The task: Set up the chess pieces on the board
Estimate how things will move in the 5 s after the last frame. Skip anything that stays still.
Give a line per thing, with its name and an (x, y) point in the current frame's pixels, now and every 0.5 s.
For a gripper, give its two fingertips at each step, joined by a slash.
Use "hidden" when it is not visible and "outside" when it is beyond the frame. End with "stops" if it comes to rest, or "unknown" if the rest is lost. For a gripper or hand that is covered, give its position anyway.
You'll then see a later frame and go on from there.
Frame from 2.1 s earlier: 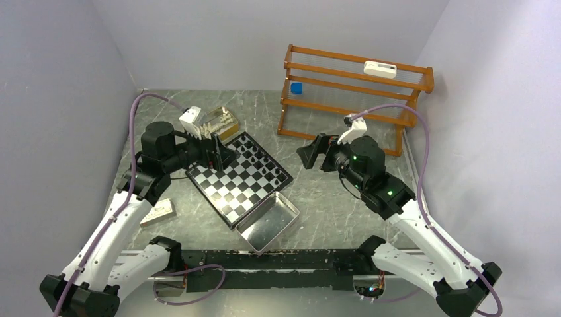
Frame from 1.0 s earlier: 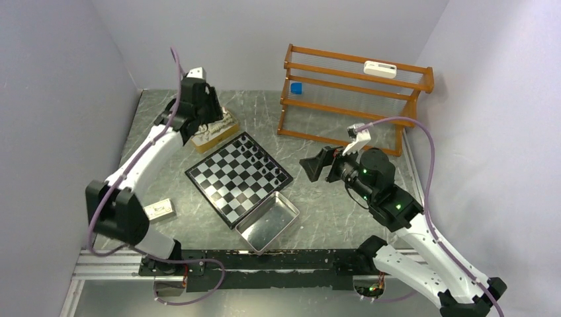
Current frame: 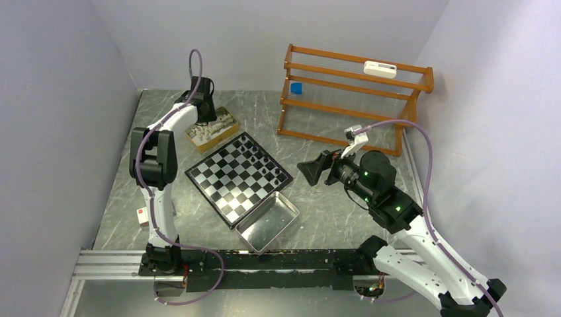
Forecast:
white chess piece: (208, 127) (208, 127) (208, 127) (205, 123) (196, 127) (196, 164) (200, 177) (205, 182) stops
robot's left gripper: (206, 120)/(212, 119) (209, 122)/(213, 122) (210, 123)/(212, 123) (209, 119)/(210, 119) (200, 121)/(202, 121) (200, 162)/(202, 161) (202, 172)/(203, 172) (205, 178)/(207, 177) stops
robot's right gripper: (298, 164)/(319, 157) (301, 163)/(322, 156) (301, 164)/(323, 156) (303, 163)/(325, 157) (303, 165)/(325, 160) (303, 167)/(325, 162) stops

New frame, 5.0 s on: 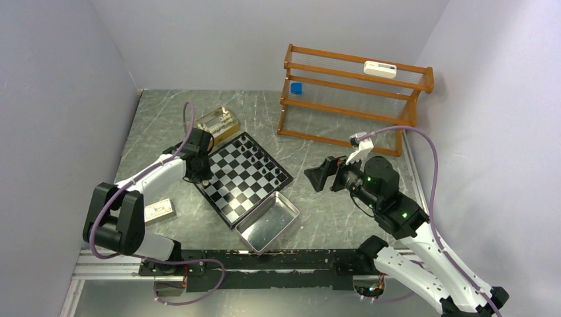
robot's left gripper: (203, 180)/(208, 179) (201, 177)/(210, 175) (203, 140)/(224, 138) (209, 121)/(231, 122) (212, 118)/(219, 117) (215, 116)/(221, 113) (220, 120)/(226, 116) (222, 123)/(228, 118) (223, 120)/(228, 117) (225, 120)/(227, 119) (221, 120)/(223, 119)
robot's right gripper: (305, 170)/(328, 164) (305, 170)/(327, 164) (300, 170)/(323, 165) (296, 166)/(320, 163) (291, 161)/(314, 157) (293, 157)/(316, 153) (293, 156)/(316, 152) (294, 155)/(318, 151) (296, 154)/(320, 151) stops

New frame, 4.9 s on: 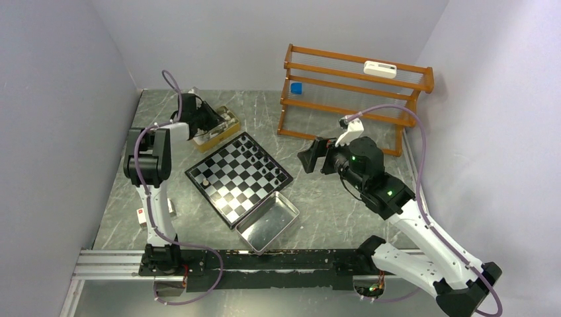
white chess piece: (222, 123) (211, 118) (206, 133) (213, 165) (215, 185) (216, 191) stops
robot's left gripper: (223, 122)/(225, 120) (210, 115)/(213, 114) (206, 128)/(210, 127) (215, 166)/(219, 166) (213, 182)/(218, 183) (213, 190)/(218, 191) (215, 191)/(221, 192) (214, 192)/(218, 192) (213, 193)/(217, 194) (212, 193)/(218, 194) (214, 189)/(219, 190)
robot's right gripper: (299, 154)/(323, 150) (302, 156)/(326, 152) (305, 162)/(328, 158) (305, 165)/(329, 161) stops

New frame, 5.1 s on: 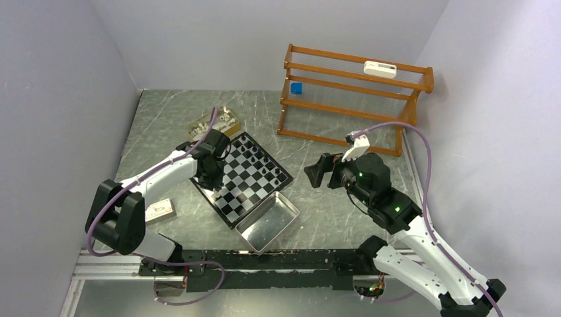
robot's left gripper: (214, 189)/(219, 190) (214, 190)/(218, 190) (214, 190)/(217, 191) (214, 190)/(217, 191) (213, 190)/(217, 191) (213, 190)/(217, 191) (213, 188)/(221, 189) (217, 158)/(229, 159) (201, 122)/(222, 120) (203, 123)/(212, 122) (204, 122)/(210, 121)

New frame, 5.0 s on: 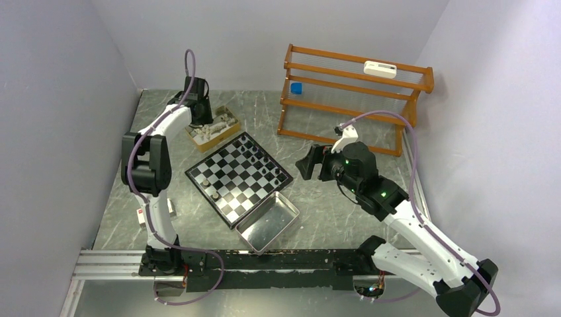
white chess pawn: (203, 131) (203, 131) (203, 131) (203, 131) (203, 131) (203, 131) (203, 131) (203, 131) (203, 128) (201, 127) (202, 143)
robot's left gripper: (204, 123)/(210, 122) (204, 127)/(208, 126) (204, 127)/(208, 126) (205, 128)/(209, 128) (205, 128)/(209, 128) (207, 129)/(209, 129) (208, 129)/(209, 128) (208, 130)/(209, 129) (207, 127)/(208, 127) (206, 119)/(208, 119) (207, 145)/(208, 144)

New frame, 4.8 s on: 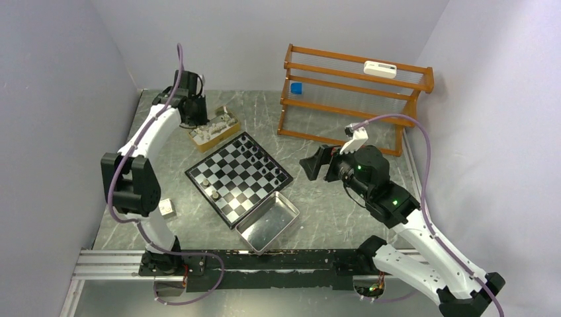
white chess pawn: (201, 127) (203, 155) (204, 157) (205, 166) (206, 170) (207, 173) (209, 175) stops
robot's left gripper: (206, 124)/(207, 124) (207, 154)/(208, 154) (206, 155)/(208, 155) (205, 161)/(207, 161) (206, 168)/(208, 167) (211, 171)/(213, 171) (214, 174)/(216, 174) stops

